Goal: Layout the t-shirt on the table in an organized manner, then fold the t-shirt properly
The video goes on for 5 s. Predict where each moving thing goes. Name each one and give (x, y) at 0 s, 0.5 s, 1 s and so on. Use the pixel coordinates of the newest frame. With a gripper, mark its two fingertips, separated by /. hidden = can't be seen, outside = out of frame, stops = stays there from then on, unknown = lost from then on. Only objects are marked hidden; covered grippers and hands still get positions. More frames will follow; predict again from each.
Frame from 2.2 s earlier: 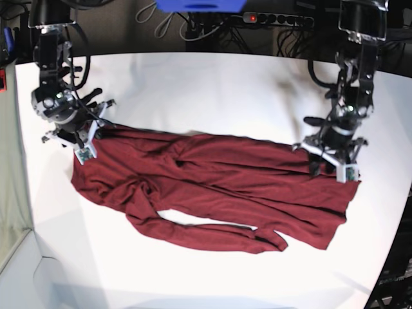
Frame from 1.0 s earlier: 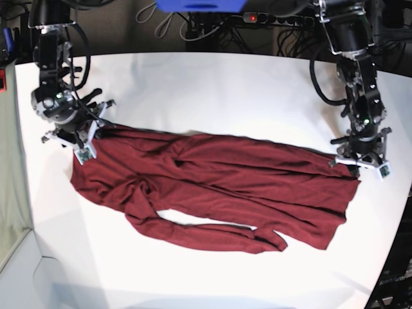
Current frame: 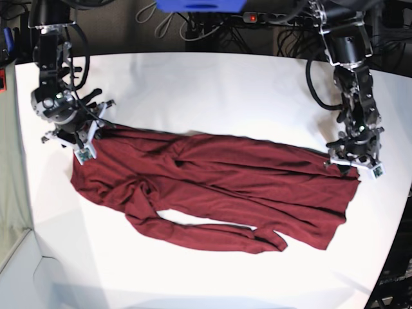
dark red long-sleeved t-shirt: (213, 185) (213, 184) (213, 185) (211, 185) (210, 185) (209, 185) (210, 185) (213, 184) (218, 182) (215, 168) (212, 155)
robot's left gripper: (358, 166)/(343, 175) (354, 164)/(348, 167) (359, 184)/(358, 185) (358, 204)/(357, 205) (354, 222)/(353, 223) (347, 209)/(346, 210) (359, 198)/(340, 213) (368, 178)/(347, 193) (361, 172)/(360, 173) (364, 150)/(363, 151) (363, 123)/(361, 124)
robot's right gripper: (100, 138)/(88, 144) (100, 138)/(88, 144) (100, 138)/(88, 144) (100, 138)/(88, 144) (100, 138)/(88, 144) (100, 138)/(88, 144) (100, 137)/(88, 143) (100, 137)/(88, 143) (100, 135)/(88, 141) (93, 123)/(81, 128) (81, 105)/(68, 111)

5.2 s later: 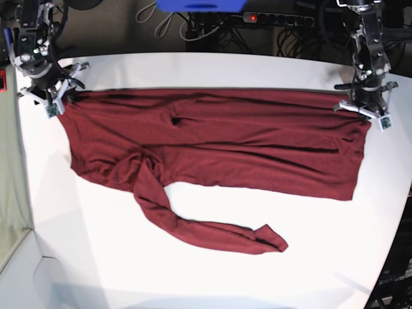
robot's left gripper: (362, 118)/(361, 119) (362, 111)/(360, 112) (371, 105)/(353, 113) (397, 117)/(371, 132) (394, 166)/(371, 185) (367, 186)/(341, 197) (356, 192)/(346, 196) (355, 192)/(348, 195) (355, 192)/(348, 195) (355, 196)/(348, 199) (349, 196)/(342, 199)
robot's right gripper: (74, 100)/(62, 105) (66, 103)/(52, 108) (66, 104)/(52, 109) (54, 123)/(40, 126) (65, 149)/(51, 153) (67, 148)/(53, 152) (78, 161)/(63, 166) (124, 176)/(107, 188) (110, 179)/(92, 190) (83, 162)/(65, 170) (65, 166)/(46, 176)

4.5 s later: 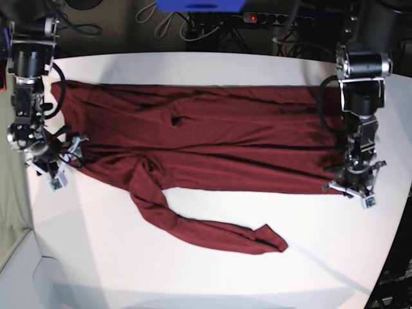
robot's left gripper: (355, 196)/(348, 199) (349, 196)/(342, 199) (349, 197)/(342, 199) (349, 197)/(342, 199) (349, 196)/(342, 198) (349, 196)/(342, 198) (349, 196)/(342, 199) (351, 208)/(344, 211) (353, 220)/(346, 222) (357, 198)/(335, 206) (350, 195)/(330, 204)
robot's right gripper: (83, 162)/(65, 170) (65, 166)/(46, 176) (126, 165)/(105, 179) (139, 175)/(120, 187) (141, 173)/(126, 181) (145, 170)/(131, 177) (130, 194)/(129, 194) (125, 221)/(123, 221) (122, 205)/(120, 206) (122, 205)/(121, 206) (123, 201)/(122, 202)

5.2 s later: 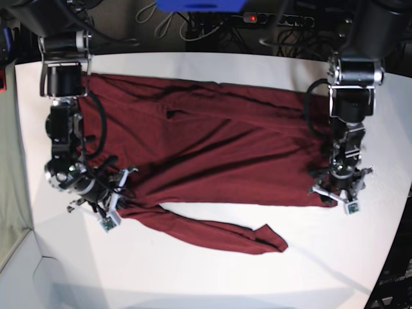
dark red long-sleeved t-shirt: (202, 152) (202, 151) (203, 153) (203, 148) (202, 135) (197, 128) stops
robot's left gripper: (343, 198)/(327, 203) (328, 203)/(327, 203) (341, 214)/(340, 214) (351, 203)/(350, 203) (358, 189)/(356, 190) (361, 163)/(360, 164) (355, 145)/(353, 146) (354, 144)/(353, 144) (356, 141)/(350, 145) (361, 137)/(346, 146) (362, 137)/(346, 146)
robot's right gripper: (123, 206)/(122, 207) (123, 200)/(122, 201) (124, 199)/(123, 200) (121, 186)/(119, 187) (116, 158)/(114, 159) (127, 118)/(126, 119) (127, 112)/(126, 113) (123, 102)/(118, 107) (104, 121)/(92, 131) (159, 184)/(137, 202) (189, 176)/(168, 191)

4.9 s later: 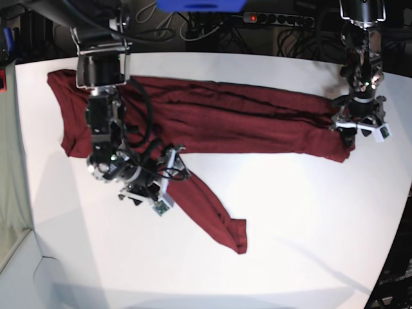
robot's left gripper: (362, 137)/(346, 146) (361, 138)/(345, 147) (362, 138)/(346, 147) (362, 137)/(346, 147) (362, 138)/(346, 147) (361, 139)/(346, 149) (361, 139)/(346, 149) (361, 140)/(346, 149) (382, 155)/(359, 172) (288, 205)/(257, 211) (215, 207)/(194, 202)
robot's right gripper: (186, 179)/(165, 194) (185, 180)/(171, 188) (183, 176)/(174, 182) (181, 171)/(179, 173) (175, 192)/(173, 193) (211, 158)/(210, 159) (239, 119)/(238, 121) (240, 103)/(233, 116) (178, 144)/(167, 155) (119, 157)/(107, 164) (107, 157)/(94, 164)

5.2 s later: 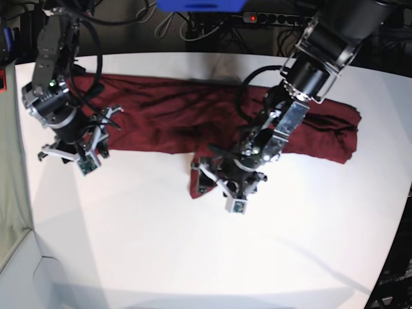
robot's left gripper: (221, 196)/(198, 192) (202, 194)/(180, 187) (204, 187)/(187, 182) (222, 199)/(222, 199) (299, 197)/(299, 198) (353, 166)/(353, 167) (351, 141)/(350, 141) (353, 136)/(343, 144) (372, 142)/(355, 157) (367, 150)/(346, 157) (369, 145)/(348, 149)
robot's right gripper: (107, 157)/(94, 164) (108, 157)/(95, 164) (108, 157)/(96, 164) (109, 153)/(97, 160) (110, 153)/(98, 160) (113, 153)/(101, 160) (114, 153)/(102, 160) (114, 153)/(102, 159) (112, 152)/(100, 159) (118, 142)/(97, 153) (119, 141)/(97, 153)

